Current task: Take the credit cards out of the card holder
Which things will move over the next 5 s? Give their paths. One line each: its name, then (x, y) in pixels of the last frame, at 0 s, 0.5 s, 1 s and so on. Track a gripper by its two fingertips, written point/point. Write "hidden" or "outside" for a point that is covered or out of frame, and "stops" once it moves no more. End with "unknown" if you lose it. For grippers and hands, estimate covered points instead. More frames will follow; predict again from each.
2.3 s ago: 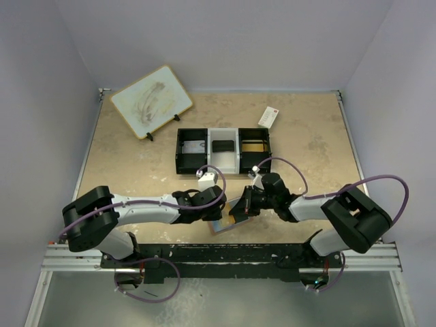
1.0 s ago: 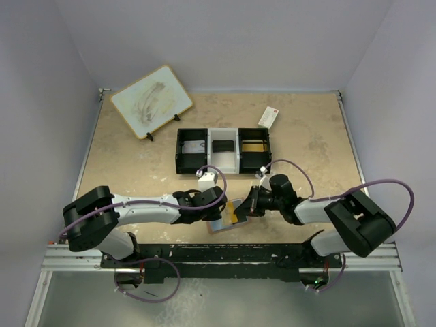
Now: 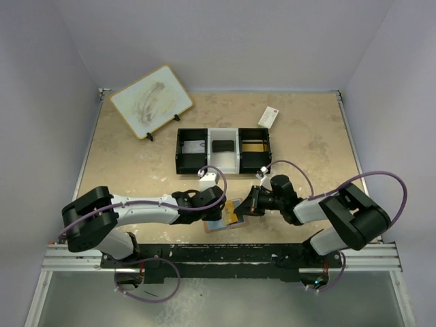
gold credit card: (230, 213) (230, 213) (228, 213) (234, 199) (249, 167) (263, 138) (248, 146) hidden (253, 145) hidden hidden
robot's left gripper: (217, 213)/(221, 213) (216, 213)/(219, 213) (216, 213)/(219, 213) (213, 212)/(216, 212) (202, 198)/(221, 198) (157, 171)/(181, 167) (133, 172)/(158, 166) (130, 169)/(155, 163) stops
robot's right gripper: (234, 210)/(234, 210) (232, 210)/(232, 210) (224, 211)/(225, 212) (230, 208)/(230, 208) (250, 165)/(250, 165) (264, 140)/(264, 140) (257, 145)/(257, 145) (256, 140)/(256, 140) (253, 137)/(253, 137) (251, 143)/(252, 140) (250, 150)/(253, 136)

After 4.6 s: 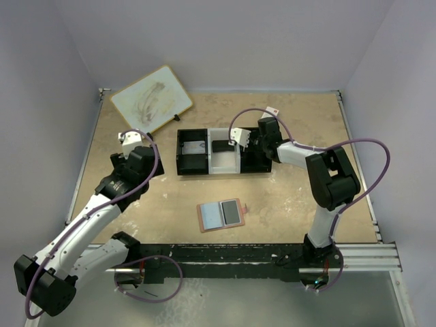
robot's left gripper: (129, 168)/(154, 162) (130, 169)/(155, 162) (128, 168)/(153, 161) (127, 168)/(152, 161) (127, 168)/(152, 161) (127, 168)/(152, 161) (127, 168)/(152, 161) (133, 167)/(158, 162) (167, 172)/(189, 173) (189, 183)/(209, 187) (200, 191)/(219, 196)
robot's right gripper: (251, 145)/(252, 139) (250, 149)/(254, 135) (249, 136)/(253, 135) (249, 148)/(252, 148) (249, 151)/(252, 151) (250, 151)/(254, 151) (249, 148)/(253, 149) (248, 139)/(258, 140) (225, 202)/(236, 201) (227, 227)/(242, 227) (232, 232)/(243, 235)

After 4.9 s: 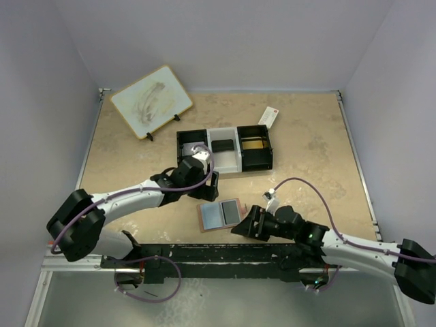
brown card holder with blue sleeves: (221, 215) (221, 214) (222, 214) (227, 213) (230, 213) (229, 213) (228, 213) (229, 212) (230, 212) (233, 212) (237, 212)
black credit card: (231, 212) (231, 211) (227, 205) (224, 203) (223, 203) (222, 204) (221, 205) (221, 205) (222, 205) (224, 206) (227, 209)
robot's left gripper: (199, 189)/(218, 195) (201, 197)/(218, 202) (207, 205)/(221, 209) (214, 219)/(227, 219) (220, 223)/(234, 224) (190, 201)/(210, 200) (197, 197)/(217, 199) (210, 197)/(221, 199) (213, 201)/(218, 202) (214, 202)/(217, 202) (214, 211)/(218, 212)
robot's right gripper: (232, 231)/(243, 235) (229, 221)/(238, 228) (230, 201)/(239, 209) (220, 193)/(230, 196) (232, 179)/(245, 181) (222, 204)/(226, 206) (224, 210)/(226, 211) (227, 207)/(230, 209) (228, 203)/(232, 206) (228, 203)/(231, 205) (232, 200)/(236, 202)

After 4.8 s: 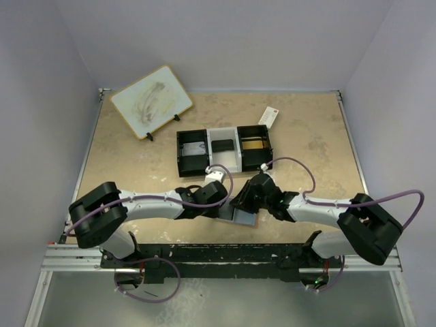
robot's left gripper: (215, 210)/(218, 211) (218, 203)/(224, 204) (219, 207)/(223, 208) (217, 209)/(218, 210) (217, 209)/(218, 209) (217, 209)/(218, 209) (214, 207)/(217, 207) (224, 205)/(226, 205) (221, 208)/(222, 208) stops
robot's right gripper: (231, 202)/(235, 205) (232, 202)/(235, 204) (232, 207)/(234, 209) (233, 205)/(236, 207) (234, 208)/(234, 208) (236, 205)/(236, 205) (238, 209)/(238, 209) (236, 208)/(237, 208) (233, 205)/(235, 206) (231, 206)/(232, 207) (231, 209)/(231, 209)

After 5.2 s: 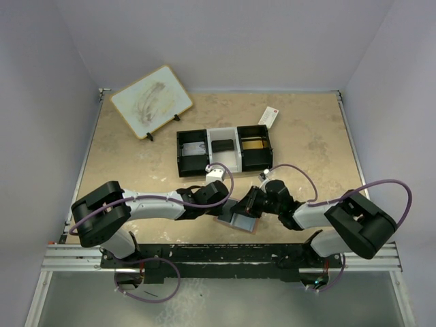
black credit card: (228, 211) (228, 212) (229, 213) (230, 214) (229, 213) (229, 213) (230, 213) (232, 214) (234, 216) stops
robot's right gripper: (231, 209)/(232, 210) (232, 213)/(232, 213) (234, 213)/(234, 213) (236, 215)/(236, 215) (234, 213)/(235, 214) (234, 212)/(234, 212) (234, 213)/(234, 213) (238, 216)/(238, 216) (240, 217)/(240, 217) (243, 219)/(243, 219) (244, 219)/(244, 219)

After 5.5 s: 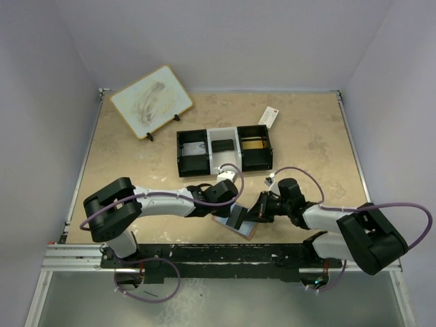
black credit card: (237, 217) (237, 217) (238, 216) (239, 214) (243, 208) (248, 202) (250, 189) (238, 152) hidden hidden hidden
robot's left gripper: (229, 212)/(230, 212) (230, 212)/(230, 212) (229, 212)/(230, 212) (229, 211)/(230, 211) (229, 211)/(230, 211) (226, 210)/(227, 210) (206, 194)/(213, 195) (141, 165)/(158, 161) (124, 166)/(143, 159) stops
robot's right gripper: (243, 218)/(243, 218) (243, 212)/(244, 213) (242, 213)/(244, 214) (240, 214)/(240, 214) (241, 215)/(243, 216) (246, 214)/(246, 214) (252, 192)/(252, 192) (244, 152)/(244, 152) (231, 136)/(231, 136) (226, 135)/(226, 135) (225, 140)/(225, 140)

